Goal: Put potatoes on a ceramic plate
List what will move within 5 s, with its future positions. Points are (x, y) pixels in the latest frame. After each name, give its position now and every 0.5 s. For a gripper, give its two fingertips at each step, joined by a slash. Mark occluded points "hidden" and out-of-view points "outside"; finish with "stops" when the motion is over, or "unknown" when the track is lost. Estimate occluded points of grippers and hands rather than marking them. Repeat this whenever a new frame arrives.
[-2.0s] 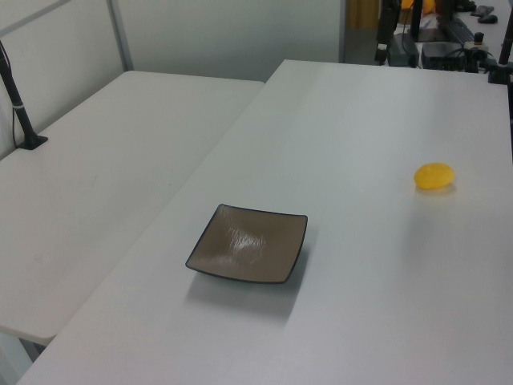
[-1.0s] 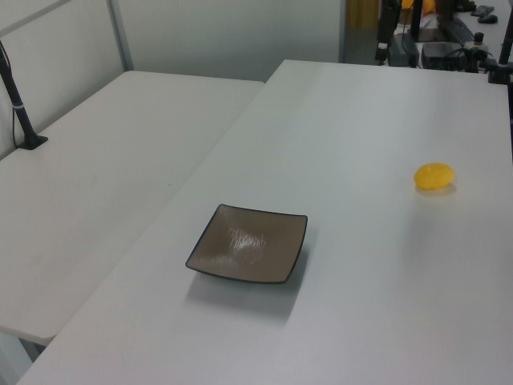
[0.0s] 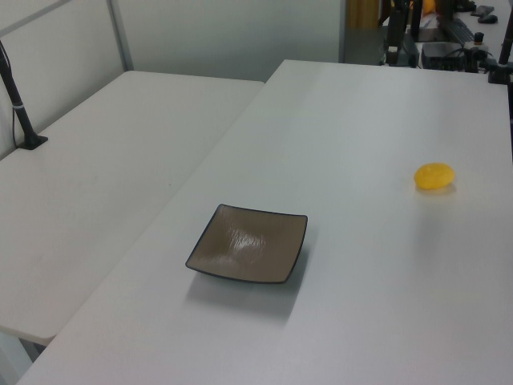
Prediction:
yellow potato: (434, 176) (434, 176) (434, 176) (434, 176) (434, 176) (434, 176) (434, 176) (434, 176) (434, 176) (431, 170) (423, 148)
gripper: (397, 50)/(392, 64) (406, 52)/(402, 66) (422, 56)/(419, 70) (441, 82)/(439, 96) (458, 103)/(461, 119) (456, 121)/(464, 138) (440, 141)/(448, 161) (430, 158)/(438, 179) (428, 167)/(438, 186) (429, 171)/(436, 185) (420, 149)/(425, 163)

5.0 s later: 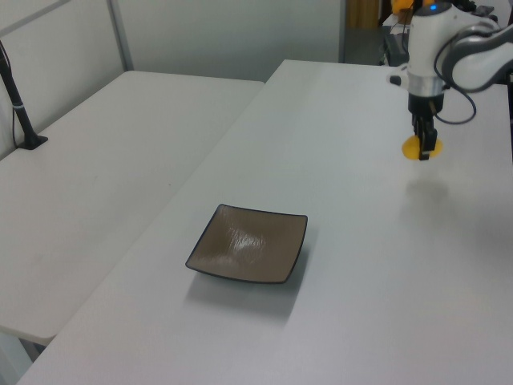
yellow potato: (422, 147) (405, 97) (377, 75) (331, 109) (291, 153) (266, 197) (252, 227) (240, 245) stops
gripper: (420, 147)/(425, 161) (404, 99)/(407, 111) (380, 76)/(377, 87) (336, 106)/(329, 117) (292, 148)/(281, 158) (271, 198)/(260, 209) (258, 225)/(248, 236) (262, 219)/(246, 237) (261, 189)/(245, 205) (320, 110)/(301, 125) (391, 53)/(369, 67)

